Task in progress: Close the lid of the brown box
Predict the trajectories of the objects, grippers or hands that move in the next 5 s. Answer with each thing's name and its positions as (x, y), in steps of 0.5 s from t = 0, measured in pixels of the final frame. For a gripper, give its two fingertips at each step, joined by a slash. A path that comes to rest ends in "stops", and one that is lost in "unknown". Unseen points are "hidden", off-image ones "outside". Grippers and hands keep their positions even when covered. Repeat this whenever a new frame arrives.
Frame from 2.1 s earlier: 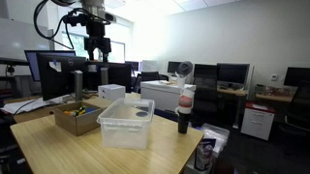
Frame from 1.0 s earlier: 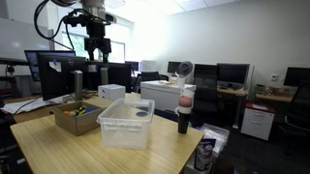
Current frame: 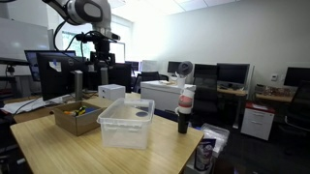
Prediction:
gripper: (109, 73)/(97, 71) (114, 78)/(103, 76) (114, 81)/(104, 79) (115, 83)/(106, 80) (119, 84)/(110, 82) (121, 88)/(112, 86) (122, 93)/(114, 91) (122, 97)/(114, 95) (122, 101)/(114, 98) (120, 104)/(112, 101) (112, 102)/(107, 100)

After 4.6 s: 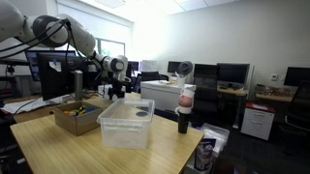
brown cardboard box with lid: (81, 116) (79, 116) (79, 115) (78, 114) (77, 113) (75, 113) (74, 115) (73, 119) stops
gripper: (119, 104)/(111, 101) (111, 101)/(107, 99) (108, 94)/(108, 94) (105, 92)/(105, 92) (99, 89)/(99, 89) (90, 85)/(90, 85) (83, 102)/(83, 102) (79, 110)/(79, 109) (79, 110)/(79, 110) (76, 107)/(76, 107) (86, 92)/(86, 92)

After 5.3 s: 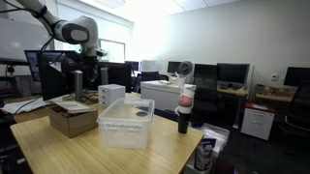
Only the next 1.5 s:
gripper: (91, 85)/(91, 85) (99, 76)/(96, 75) (94, 75)/(90, 74) (94, 71)/(87, 70)

